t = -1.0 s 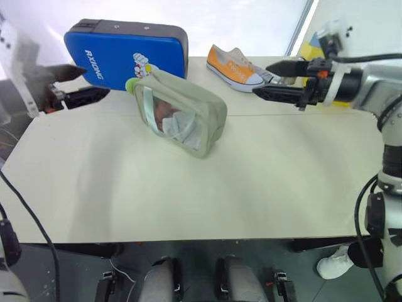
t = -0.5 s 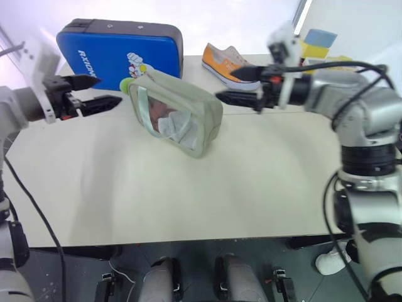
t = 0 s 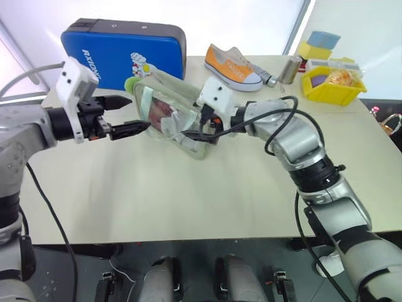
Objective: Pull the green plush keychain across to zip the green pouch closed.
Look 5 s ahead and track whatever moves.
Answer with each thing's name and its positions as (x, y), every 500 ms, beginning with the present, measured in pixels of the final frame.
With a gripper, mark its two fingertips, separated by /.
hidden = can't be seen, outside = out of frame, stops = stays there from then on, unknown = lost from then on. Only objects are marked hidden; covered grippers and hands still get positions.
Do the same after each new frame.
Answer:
green pouch: (178, 113) (178, 113) (177, 113) (175, 113) (190, 121) (190, 120) (192, 120) (191, 121) (191, 122) (194, 125) (193, 136)
green plush keychain: (132, 86) (131, 86) (130, 87) (128, 89) (138, 106) (138, 106) (140, 104) (139, 106) (138, 108) (139, 118) (135, 132)
left gripper: (133, 101)/(151, 123) (134, 101)/(153, 123) (133, 99)/(152, 121) (132, 98)/(151, 120) (110, 94)/(132, 115) (113, 96)/(135, 118) (113, 94)/(135, 116) (113, 96)/(135, 118) (108, 94)/(131, 116) (96, 93)/(121, 115) (94, 91)/(119, 114)
right gripper: (194, 104)/(181, 132) (196, 99)/(182, 127) (197, 94)/(183, 121) (191, 108)/(187, 114) (217, 115)/(215, 122) (199, 93)/(195, 113) (189, 101)/(185, 121) (191, 100)/(185, 119) (191, 106)/(188, 114) (190, 112)/(193, 120) (194, 122)/(193, 129)

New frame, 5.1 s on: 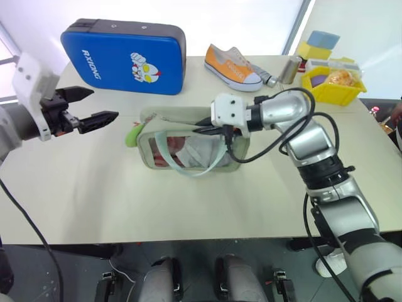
green plush keychain: (134, 135) (133, 135) (133, 135) (132, 127) (146, 113) (168, 109) (166, 108) (165, 108) (166, 107) (181, 100) (240, 100)
left gripper: (94, 91)/(119, 113) (102, 102)/(124, 124) (114, 118)/(132, 138) (126, 124)/(134, 134) (140, 114)/(143, 120) (157, 120)/(161, 128) (149, 131)/(151, 136) (144, 138)/(145, 140) stops
right gripper: (195, 124)/(192, 131) (218, 125)/(215, 142) (236, 127)/(233, 143) (234, 127)/(231, 134) (233, 125)/(230, 132) (231, 123)/(228, 130) (230, 121)/(227, 129) (221, 114)/(218, 125) (184, 92)/(180, 113) (180, 98)/(176, 109) (238, 102)/(235, 106)

